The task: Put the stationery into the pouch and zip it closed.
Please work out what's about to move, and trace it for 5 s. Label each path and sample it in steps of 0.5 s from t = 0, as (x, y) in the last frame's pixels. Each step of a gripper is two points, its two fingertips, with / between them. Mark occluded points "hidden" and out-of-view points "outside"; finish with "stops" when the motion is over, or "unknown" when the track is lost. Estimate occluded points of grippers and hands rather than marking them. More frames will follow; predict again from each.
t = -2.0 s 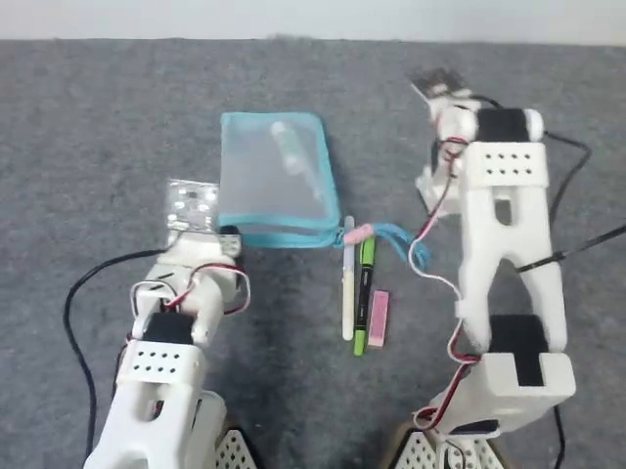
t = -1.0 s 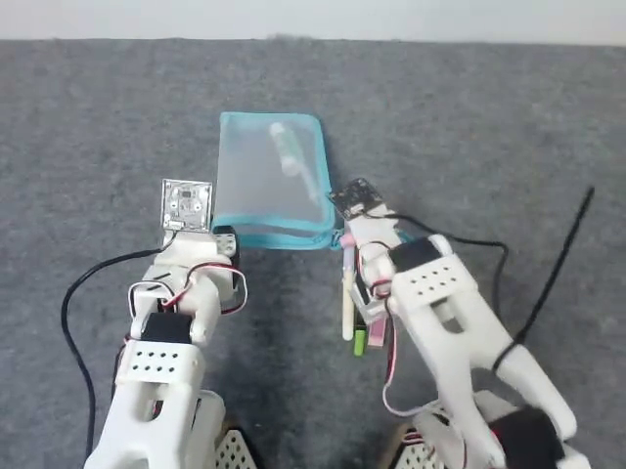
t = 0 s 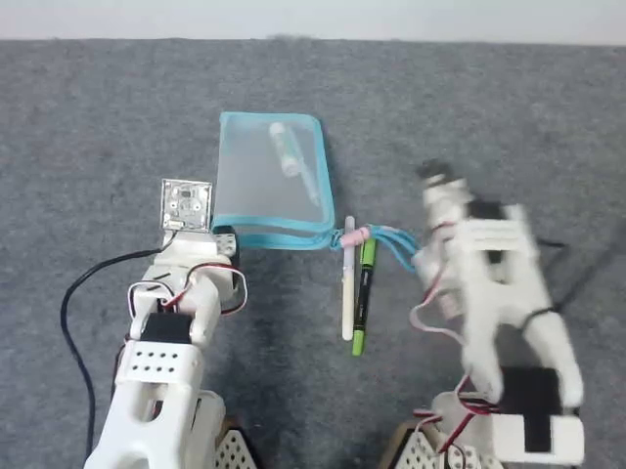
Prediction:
pink eraser: (445, 295) hidden hidden hidden (516, 266) (516, 266) (516, 266) (516, 266) (516, 266) hidden hidden
green and black marker: (364, 295) (364, 295) (364, 295) (364, 295) (364, 295) (364, 295) (363, 294) (366, 292) (390, 286) (443, 269) (478, 245)
right gripper: (436, 291)/(454, 286) (506, 266)/(523, 259) (499, 259)/(523, 249) (457, 242)/(482, 235) (351, 284)/(376, 275) (355, 297)/(379, 290) (356, 291)/(378, 285) (359, 290)/(375, 285) (385, 290)/(397, 287) (438, 275)/(450, 272) (474, 253)/(488, 248)

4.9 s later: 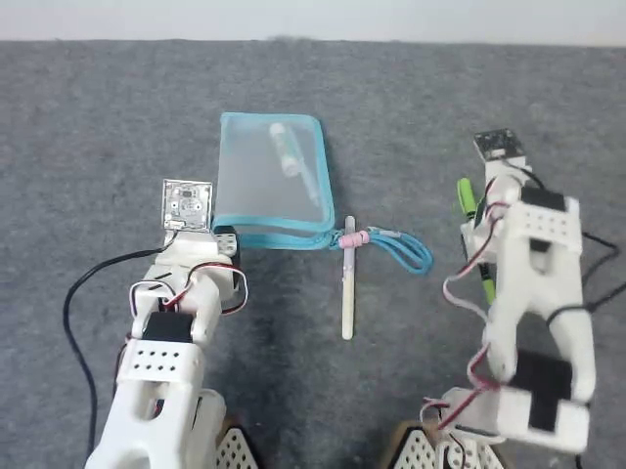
white and lavender pen: (348, 278) (348, 278) (348, 278) (348, 278) (354, 278) (387, 273) (449, 259) (512, 245) (526, 248) stops
right gripper: (474, 252)/(486, 248) (473, 256)/(497, 246) (382, 270)/(405, 259) (331, 286)/(353, 276) (346, 296)/(363, 290) (386, 288)/(396, 284) (449, 273)/(460, 268) (513, 258)/(523, 252) (528, 262)/(538, 255) (533, 276)/(544, 269) (538, 279)/(549, 273)

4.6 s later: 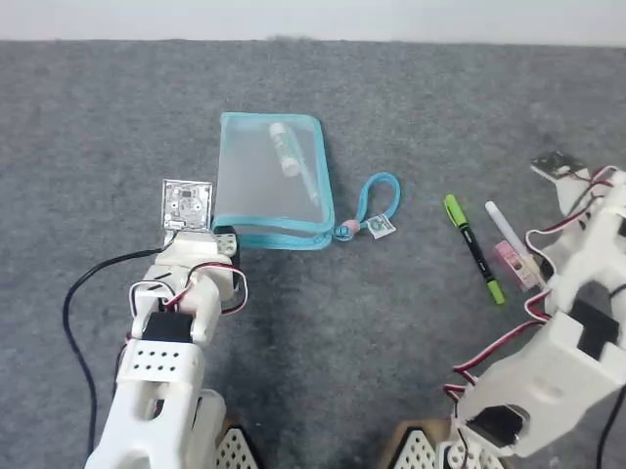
translucent blue-trimmed zipper pouch: (273, 182) (273, 182) (273, 182) (278, 175) (283, 168) stops
white and lavender pen: (522, 251) (527, 253) (532, 254) (438, 239) (344, 224) (347, 235) (348, 250) hidden hidden (280, 155) (280, 155)
left gripper: (218, 227)/(226, 229) (218, 227)/(226, 229) (218, 227)/(226, 229) (222, 210)/(230, 213) (225, 193)/(235, 197) (225, 193)/(235, 197) (225, 193)/(235, 197) (232, 193)/(242, 197) (235, 197)/(245, 201) stops
right gripper: (534, 279)/(546, 273) (538, 279)/(549, 273) (543, 279)/(553, 273) (454, 263)/(463, 255) (365, 246)/(373, 237) (375, 266)/(383, 256) (368, 273)/(376, 264) (292, 207)/(302, 199) (314, 193)/(330, 182) (418, 210)/(439, 199) (500, 261)/(522, 251)

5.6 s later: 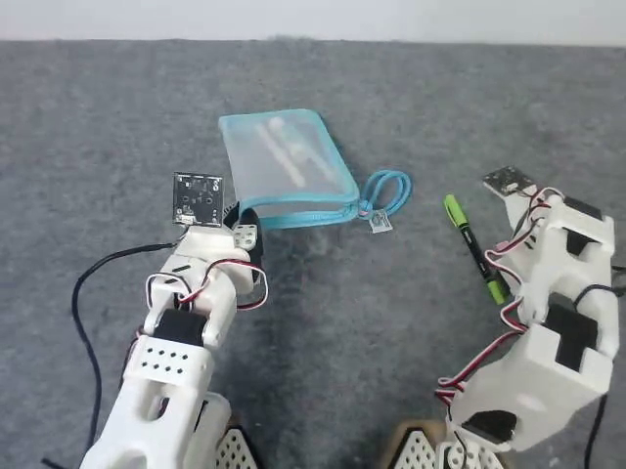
translucent blue-trimmed zipper pouch: (287, 170) (287, 170) (287, 170) (287, 170) (304, 175) (306, 174) (301, 173) (290, 174) stops
pink eraser: (515, 267) (498, 255) (424, 202) (334, 244) hidden hidden hidden (266, 138) stops
green and black marker: (475, 249) (475, 249) hidden (475, 249) (475, 249) (475, 249) (475, 249) (475, 249) (475, 249) (492, 249) (512, 249)
left gripper: (239, 203)/(248, 208) (239, 203)/(249, 208) (240, 203)/(249, 208) (240, 203)/(249, 208) (260, 210)/(268, 214) (272, 214)/(280, 219) (272, 216)/(280, 220) (236, 209)/(244, 212) (229, 209)/(237, 212) stops
right gripper: (505, 275)/(525, 263) (493, 263)/(508, 253) (419, 209)/(434, 196) (328, 251)/(342, 238) (294, 224)/(308, 213) (286, 203)/(303, 192) (302, 196)/(321, 184) (401, 220)/(420, 209) (451, 255)/(474, 244) (478, 264)/(499, 255) (503, 266)/(520, 259)

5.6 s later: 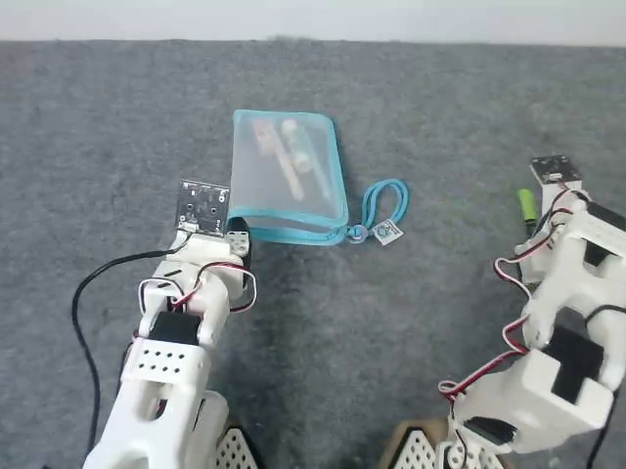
green and black marker: (536, 248) (541, 247) (534, 250) (492, 247) (404, 255) (358, 264) (324, 244) (303, 215) hidden (286, 191) (286, 192)
right gripper: (532, 268)/(545, 265) (538, 281)/(554, 278) (533, 287)/(546, 284) (498, 284)/(510, 279) (428, 291)/(437, 282) (384, 295)/(393, 285) (341, 267)/(350, 257) (298, 223)/(311, 213) (292, 212)/(310, 200) (309, 217)/(327, 204) (313, 228)/(332, 215)

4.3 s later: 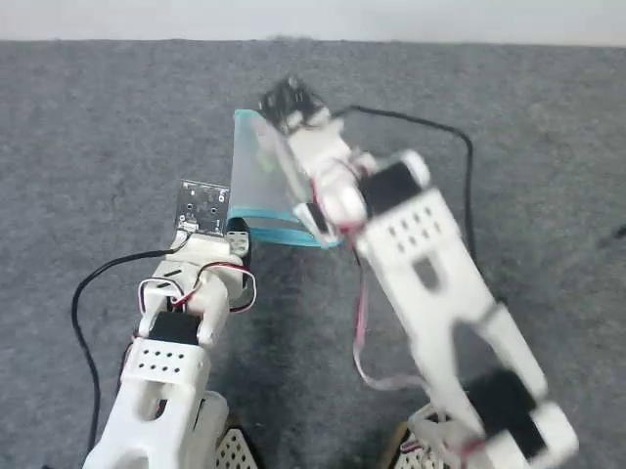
translucent blue-trimmed zipper pouch: (287, 178) (287, 178) (287, 179) (287, 180) (283, 186) (279, 193) (277, 195) (277, 192) (282, 189) (293, 187) (301, 184)
pink eraser: (266, 138) (265, 138) (264, 138) (263, 140) (265, 148) (266, 156) (267, 160) (267, 159) (277, 157) (298, 152) (297, 142)
green and black marker: (287, 191) (286, 192) (286, 193) (285, 195) (284, 200) (283, 205) (281, 206) (281, 201) (281, 198) hidden (281, 191)
white and lavender pen: (284, 160) (284, 161) (285, 162) (285, 165) (284, 173) (283, 182) (283, 186) (284, 183) (290, 180) (301, 174) (301, 168)
left gripper: (229, 215)/(237, 218) (231, 215)/(239, 218) (233, 216)/(242, 218) (233, 215)/(243, 218) (221, 211)/(234, 218) (210, 207)/(226, 219) (204, 203)/(221, 218) (207, 201)/(222, 215) (210, 201)/(223, 211) (214, 204)/(226, 206) (225, 201)/(237, 204)
right gripper: (307, 213)/(326, 200) (312, 224)/(330, 211) (316, 235)/(334, 221) (320, 244)/(337, 231) (321, 246)/(335, 235) (322, 248)/(332, 240) (323, 247)/(331, 241) (325, 240)/(332, 234) (309, 241)/(316, 235) (266, 261)/(274, 254) (222, 312)/(233, 299)

